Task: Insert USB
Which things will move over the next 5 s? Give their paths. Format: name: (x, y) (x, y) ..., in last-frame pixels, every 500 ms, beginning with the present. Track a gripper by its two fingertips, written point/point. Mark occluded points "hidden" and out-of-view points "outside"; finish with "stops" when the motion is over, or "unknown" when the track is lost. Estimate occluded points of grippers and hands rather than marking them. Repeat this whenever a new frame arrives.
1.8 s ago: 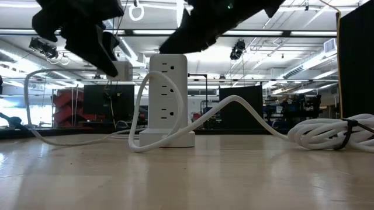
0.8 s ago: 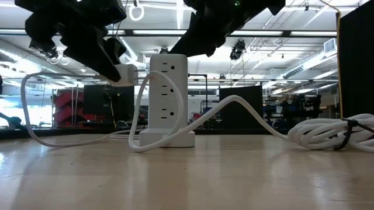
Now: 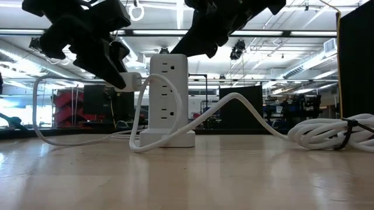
white USB charger with cable: (127, 82) (123, 83) (121, 82) (125, 78) (128, 74) (131, 75) (134, 75) (136, 73) (137, 69) (135, 69) (133, 69)
robot's left gripper: (130, 87)/(124, 87) (127, 84)/(120, 84) (122, 87)/(114, 88) (124, 74)/(115, 74) (132, 74)/(124, 73) (136, 84)/(130, 84) (138, 78)/(131, 77) (139, 76)/(133, 75) (141, 75)/(135, 73) (139, 76)/(133, 74) (138, 74)/(131, 72)
robot's right gripper: (175, 67)/(175, 67) (177, 47)/(177, 47) (184, 62)/(184, 62) (177, 64)/(177, 64) (176, 64)/(176, 64) (176, 64)/(176, 64) (176, 64)/(176, 64) (171, 50)/(172, 50) (200, 69)/(200, 69) (194, 70)/(194, 70) (191, 68)/(191, 68)

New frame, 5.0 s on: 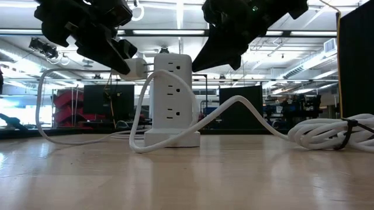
white USB charger with cable: (133, 69) (134, 75) (133, 76) (131, 72) (130, 76) (127, 84) (129, 81) (130, 74) (127, 68) (126, 70) (125, 73)
white power strip tower: (172, 101) (172, 100) (168, 102) (168, 102) (167, 102) (165, 101) (163, 101) (163, 99) (166, 96) (163, 96) (162, 94)
robot's left gripper: (138, 74)/(131, 72) (139, 82)/(133, 80) (135, 83)/(130, 81) (135, 78)/(129, 76) (132, 81)/(125, 79) (132, 91)/(126, 90) (131, 86)/(125, 86) (134, 78)/(128, 77) (133, 74)/(126, 72) (131, 79)/(125, 76) (132, 80)/(126, 78)
robot's right gripper: (191, 68)/(191, 68) (191, 67)/(191, 67) (186, 60)/(187, 60) (186, 61)/(186, 61) (191, 68)/(191, 68) (180, 70)/(180, 70) (180, 72)/(180, 72) (182, 76)/(182, 76) (176, 70)/(176, 70) (177, 70)/(177, 70) (172, 59)/(172, 59)

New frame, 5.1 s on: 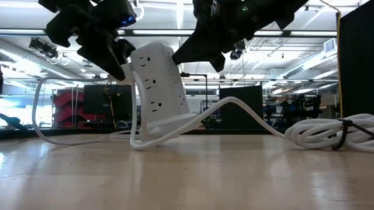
white power strip tower: (162, 93) (161, 94) (161, 95) (159, 97) (158, 100) (157, 100) (157, 100) stops
robot's left gripper: (132, 79)/(126, 78) (132, 79)/(125, 78) (131, 79)/(124, 77) (131, 79)/(125, 77) (131, 79)/(124, 78) (131, 80)/(124, 78) (130, 79)/(123, 78) (130, 80)/(122, 78) (132, 80)/(125, 78) (133, 80)/(125, 78) (133, 87)/(125, 85)
robot's right gripper: (172, 58)/(172, 58) (173, 61)/(173, 61) (176, 65)/(176, 65) (176, 65)/(178, 70) (181, 69)/(186, 82) (169, 46)/(177, 66) (144, 78)/(159, 91) (147, 78)/(157, 86) (146, 76)/(156, 85) (145, 80)/(155, 88) (144, 78)/(153, 87)

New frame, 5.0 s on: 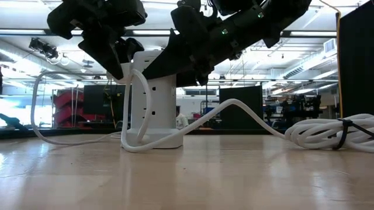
robot's left gripper: (133, 87)/(125, 85) (148, 80)/(138, 77) (151, 42)/(143, 36) (119, 66)/(113, 64) (116, 70)/(111, 68) (120, 78)/(117, 77) (119, 74)/(119, 74) (114, 75)/(114, 75) (112, 70)/(112, 70) (113, 72)/(112, 71) (114, 73)/(112, 72)

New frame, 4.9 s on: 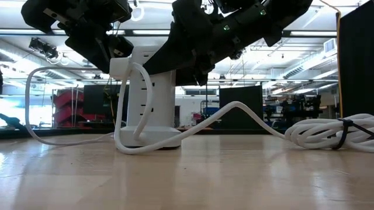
white USB charger with cable: (121, 69) (123, 70) (130, 62) (143, 61) (157, 76) (162, 82) (174, 83) stops
white power strip tower: (152, 98) (152, 98) (149, 98) (163, 96) (182, 101) (188, 105) (198, 104) stops
coiled white power cord: (308, 131) (308, 131) (295, 130) (288, 130) (290, 130) (291, 130) stops
robot's left gripper: (113, 72)/(112, 72) (119, 76)/(104, 70) (152, 31)/(145, 23) (136, 18)/(129, 8) (139, 26)/(132, 18) (139, 26)/(132, 18) (137, 23)/(130, 15) (135, 19)/(128, 10) (119, 16)/(112, 7) (131, 50)/(129, 44) (160, 68)/(158, 63)
robot's right gripper: (143, 77)/(153, 87) (143, 76)/(153, 87) (145, 81)/(155, 88) (159, 81)/(166, 84) (183, 90)/(187, 93) (178, 86)/(185, 93) (185, 62)/(190, 71) (185, 54)/(191, 64) (208, 43)/(212, 50) (220, 63)/(223, 69) (211, 79)/(211, 85)

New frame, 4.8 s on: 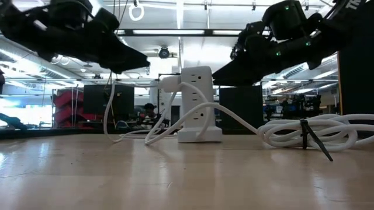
white USB charger with cable: (172, 84) (173, 84) (174, 83) (175, 83) (175, 83) (175, 83) (175, 83) (175, 83) (167, 87) (160, 85) (160, 73)
robot's left gripper: (149, 63)/(147, 58) (174, 71)/(171, 66) (177, 83)/(173, 79) (181, 83)/(178, 78) (180, 84)/(177, 79) (182, 89)/(180, 86) (182, 91)/(181, 90) (185, 88)/(183, 84) (182, 89)/(181, 87) (165, 96)/(163, 95) (168, 72)/(166, 70)
robot's right gripper: (211, 77)/(212, 83) (211, 81)/(212, 87) (214, 83)/(213, 91) (212, 73)/(211, 86) (191, 89)/(193, 98) (191, 89)/(192, 94) (192, 90)/(192, 95) (192, 91)/(193, 96) (192, 91)/(193, 96) (192, 92)/(193, 97) (192, 84)/(194, 92)

